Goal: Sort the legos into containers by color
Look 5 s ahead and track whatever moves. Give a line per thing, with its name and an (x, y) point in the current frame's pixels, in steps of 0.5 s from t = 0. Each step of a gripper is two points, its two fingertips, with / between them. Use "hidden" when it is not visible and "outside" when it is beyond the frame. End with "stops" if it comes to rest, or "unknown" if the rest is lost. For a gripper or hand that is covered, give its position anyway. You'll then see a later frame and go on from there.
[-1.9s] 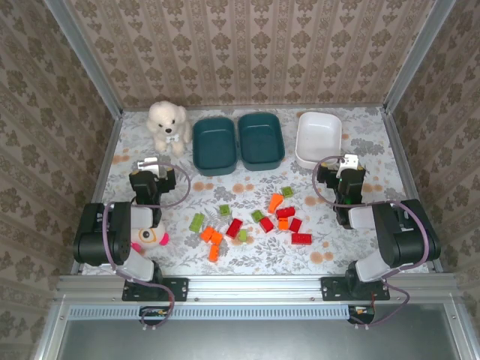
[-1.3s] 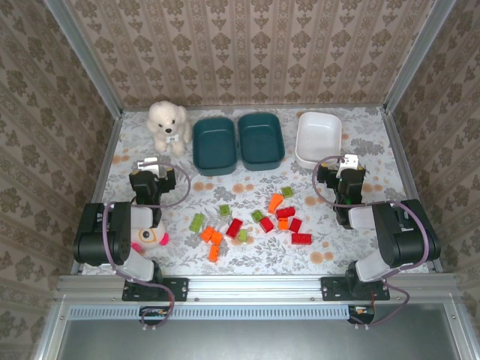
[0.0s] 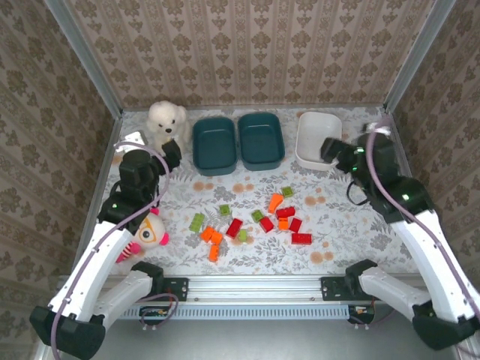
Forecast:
long red lego brick: (301, 238) (301, 238) (301, 238) (301, 238) hidden (311, 151) (314, 147) stops
robot's left gripper: (141, 154)/(169, 143) (190, 193)/(216, 196) (195, 206)/(220, 209) (197, 206)/(221, 210) (197, 206)/(221, 209) (204, 169)/(229, 165) (208, 161)/(232, 154) (209, 160)/(232, 153) (189, 189)/(211, 183) (186, 217)/(206, 217) (190, 219)/(206, 220)
robot's right gripper: (330, 143)/(360, 154) (300, 235)/(330, 233) (288, 238)/(316, 237) (292, 239)/(314, 239) (298, 233)/(317, 233) (306, 154)/(323, 159) (309, 142)/(324, 146) (306, 144)/(326, 150) (282, 126)/(304, 129) (259, 209)/(275, 202) (258, 207)/(274, 200)

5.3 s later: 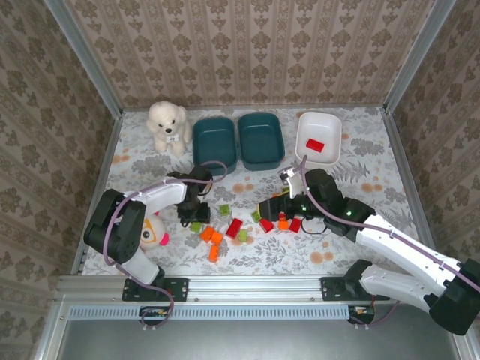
long green lego brick: (197, 222) (197, 223) (204, 197) (211, 172) (216, 151) stops
curved orange lego brick: (275, 202) hidden hidden hidden (275, 202) (275, 202) (275, 202) (275, 202) (275, 202) (267, 179) (259, 155)
robot's left gripper: (192, 222)/(204, 223) (194, 221)/(202, 222) (209, 154)/(216, 154) (211, 146)/(217, 146) (210, 151)/(224, 149) (197, 116)/(215, 112) (184, 175)/(204, 168) (183, 200)/(201, 192) (183, 200)/(201, 192) (184, 200)/(202, 192) (192, 170)/(210, 162)
robot's right gripper: (257, 206)/(273, 200) (254, 202)/(270, 196) (251, 167)/(269, 163) (251, 157)/(271, 156) (260, 160)/(282, 159) (272, 168)/(294, 166) (272, 178)/(290, 178) (266, 197)/(281, 198) (268, 201)/(281, 204) (268, 199)/(274, 200) (257, 152)/(263, 153)

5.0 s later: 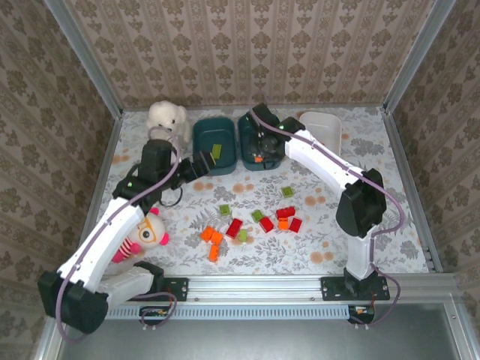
curved orange lego brick: (259, 155) (258, 142) stops
small green lego brick: (287, 192) (287, 192) (287, 192) (287, 192) (287, 192) (287, 192) (287, 192) (287, 192) (253, 177) (219, 163) (211, 162)
robot's left gripper: (192, 169)/(211, 161) (204, 142)/(222, 134) (204, 142)/(222, 134) (201, 146)/(219, 137) (199, 179)/(218, 174) (260, 187)/(279, 190) (276, 194)/(296, 193) (280, 194)/(290, 192) (272, 186)/(279, 185) (210, 158)/(217, 156) (207, 162)/(215, 162)
robot's right gripper: (256, 151)/(262, 152) (255, 137)/(260, 138) (255, 143)/(261, 145) (254, 136)/(265, 139) (263, 127)/(278, 128) (308, 187)/(323, 189) (328, 199)/(344, 202) (331, 202)/(348, 205) (324, 201)/(341, 203) (284, 190)/(300, 189) (264, 178)/(279, 179)

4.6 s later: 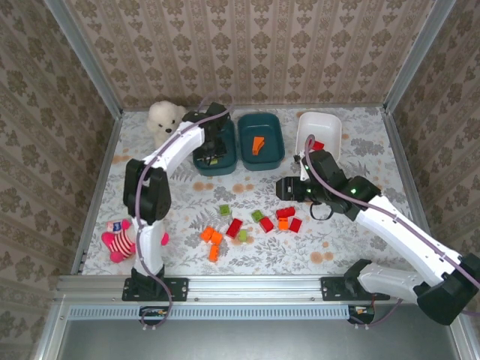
red lego brick: (234, 228) (234, 228) (234, 228) (234, 228) (234, 228) (234, 228) (233, 228) (230, 227) (247, 195) (291, 161) (308, 150)
robot's left gripper: (208, 160)/(215, 158) (206, 162)/(213, 161) (204, 166)/(214, 166) (201, 150)/(217, 150) (172, 164)/(198, 159) (167, 198)/(191, 196) (169, 203)/(192, 202) (171, 204)/(193, 203) (179, 197)/(200, 196) (223, 176)/(244, 177) (234, 161)/(255, 161)
robot's right gripper: (279, 188)/(295, 187) (263, 176)/(278, 177) (263, 173)/(278, 175) (266, 175)/(282, 176) (233, 208)/(251, 207) (230, 223)/(249, 227) (227, 221)/(242, 226) (228, 222)/(237, 225) (235, 198)/(243, 200) (314, 138)/(321, 141) (302, 149)/(309, 150)

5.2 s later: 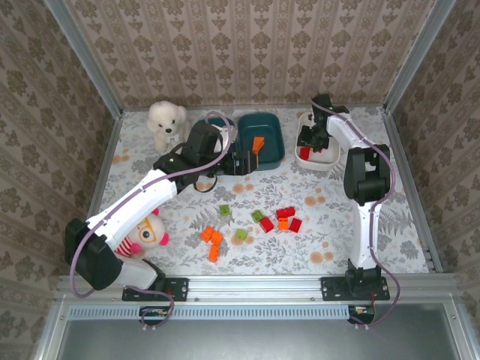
robot's left gripper: (234, 161)/(255, 162) (231, 161)/(252, 162) (212, 173)/(234, 173) (193, 199)/(215, 197) (210, 218)/(229, 219) (233, 226)/(252, 234) (236, 231)/(248, 238) (237, 227)/(244, 231) (219, 157)/(226, 157) (222, 160)/(229, 160) (219, 161)/(233, 160)
robot's right gripper: (302, 146)/(309, 148) (300, 142)/(313, 146) (285, 131)/(299, 132) (266, 189)/(281, 186) (266, 205)/(281, 201) (281, 213)/(302, 206) (282, 210)/(304, 205) (282, 211)/(304, 206) (268, 197)/(291, 193) (266, 193)/(289, 189) (265, 191)/(289, 187)

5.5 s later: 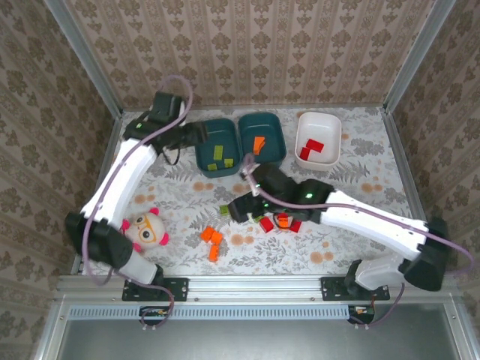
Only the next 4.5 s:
orange lego brick: (214, 253) (214, 253) (214, 253) hidden hidden (260, 149) (253, 156) stops
robot's left gripper: (186, 140)/(203, 135) (155, 196)/(173, 190) (150, 217)/(168, 212) (159, 223)/(176, 219) (189, 202)/(204, 198) (201, 185)/(217, 180) (200, 184)/(215, 179) (199, 185)/(215, 181) (194, 196)/(209, 192) (201, 212)/(218, 209)
robot's right gripper: (233, 207)/(255, 195) (206, 251)/(229, 237) (208, 256)/(225, 253) (214, 251)/(220, 251) (262, 159)/(268, 160) (252, 150)/(257, 151) (251, 157)/(258, 157) (250, 144)/(259, 145) (258, 146)/(271, 145) (263, 219)/(277, 211)

